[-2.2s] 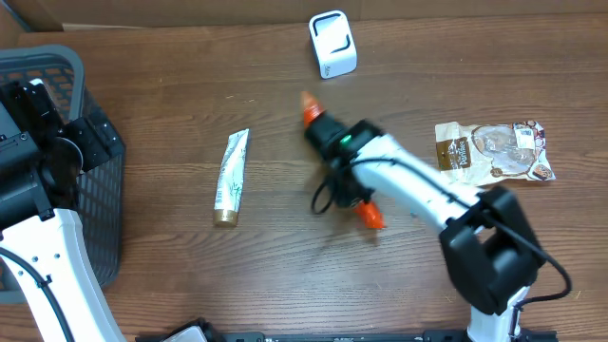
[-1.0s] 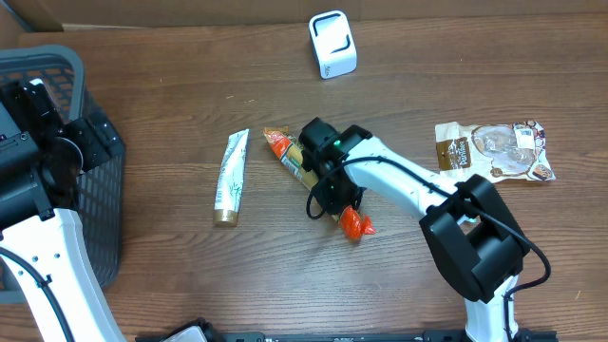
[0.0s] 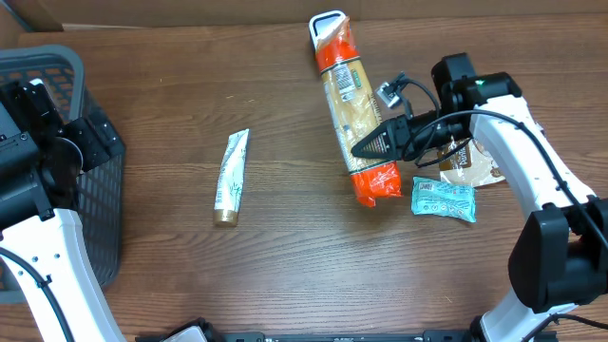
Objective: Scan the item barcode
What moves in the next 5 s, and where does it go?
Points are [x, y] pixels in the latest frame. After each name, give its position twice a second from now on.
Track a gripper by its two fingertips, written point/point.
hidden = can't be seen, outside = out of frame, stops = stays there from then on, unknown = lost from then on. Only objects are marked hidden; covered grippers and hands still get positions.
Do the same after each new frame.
spaghetti packet with orange ends: [355, 111] [355, 83] [355, 64] [357, 47] [359, 42] [360, 43] [413, 76] [466, 109] [519, 142] [510, 154] [501, 167]
right gripper: [352, 152]/[361, 144] [358, 120]/[371, 111] [360, 90]/[374, 81] [361, 59]/[374, 51] [362, 52]/[376, 44] [363, 52]/[376, 45] [399, 89]/[413, 88] [436, 125]/[450, 131] [472, 161]/[486, 174] [422, 133]/[434, 148] [372, 104]/[381, 122]

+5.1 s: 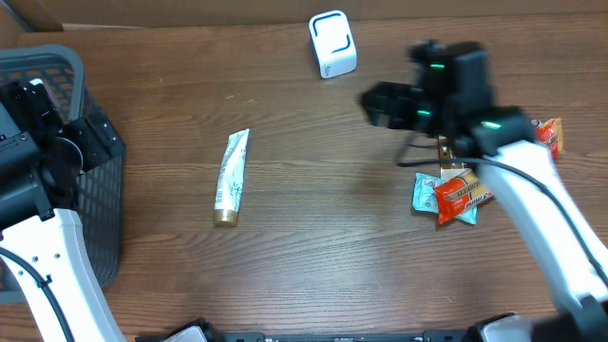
white tube with gold cap: [231, 178] [231, 178] [233, 178] [250, 181] [277, 190] [280, 197] [277, 208] [274, 228] [274, 228] [275, 227] [280, 224]
right gripper: [362, 98]/[371, 117] [255, 132]/[265, 145] [231, 158]/[246, 167] [247, 175]/[263, 178] [269, 170]/[284, 172] [257, 168]/[276, 171] [255, 196]/[275, 191] [264, 210]/[281, 209] [270, 218]/[292, 206] [283, 244]/[284, 214] [294, 206]/[307, 197]

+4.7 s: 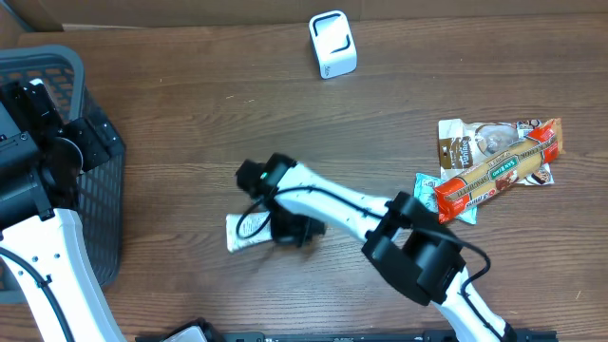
white tube with gold cap: [275, 226] [283, 223] [276, 225] [270, 227] [297, 190] [315, 138] [327, 99] [340, 53] [347, 28] [362, 20] [365, 22]
right gripper: [290, 243]/[287, 213] [296, 181]/[321, 186] [283, 207]/[297, 199] [269, 234]/[273, 213] [295, 196]/[300, 179] [313, 152]/[320, 144] [324, 117]/[331, 110] [335, 71]/[346, 64] [343, 40]/[356, 33] [361, 28]/[373, 22] [365, 29]/[376, 23]

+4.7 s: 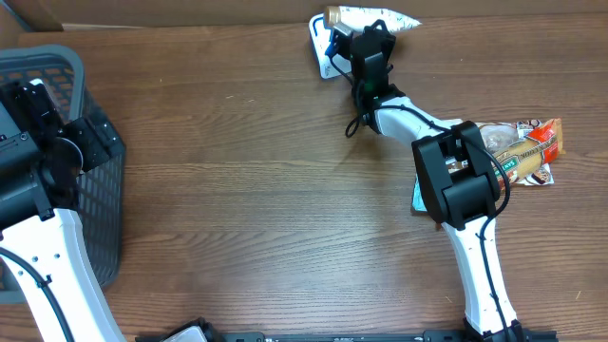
white tube with gold cap: [371, 20] [361, 24] [352, 28] [364, 27] [382, 33] [435, 112] [467, 141] [493, 164] [490, 168] stops
right gripper: [371, 28]/[382, 21] [361, 30]/[372, 24] [351, 32]/[363, 27] [360, 37]/[372, 30] [376, 59]/[385, 49] [431, 124]/[440, 116] [462, 147]/[471, 147] [485, 166]/[495, 172] [472, 168]/[488, 177] [473, 163]/[496, 181] [457, 173]/[482, 190]

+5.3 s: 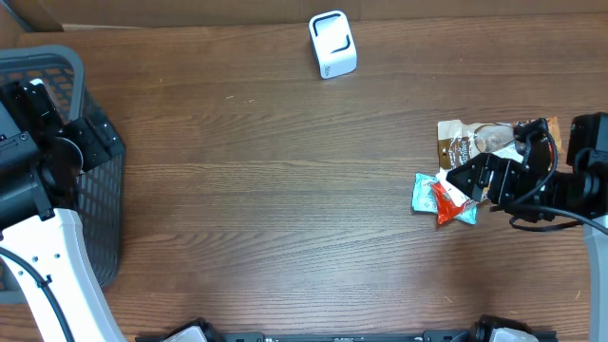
right gripper: [447, 177]/[473, 197] [443, 158]/[472, 184] [446, 152]/[472, 186] [449, 146]/[471, 189] [452, 148]/[497, 156] [445, 175]/[506, 149] [438, 196]/[497, 170] [433, 201]/[489, 178] [429, 202]/[482, 183] [426, 203]/[476, 186] [426, 203]/[476, 186]

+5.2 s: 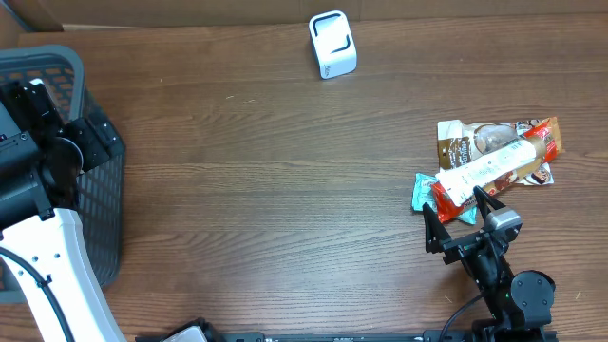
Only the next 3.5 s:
left gripper: [24, 128]/[93, 114] [33, 128]/[104, 112] [87, 143]/[164, 130] [141, 171]/[207, 163] [154, 183]/[217, 177] [167, 195]/[226, 191] [172, 199]/[230, 197] [172, 199]/[230, 197]

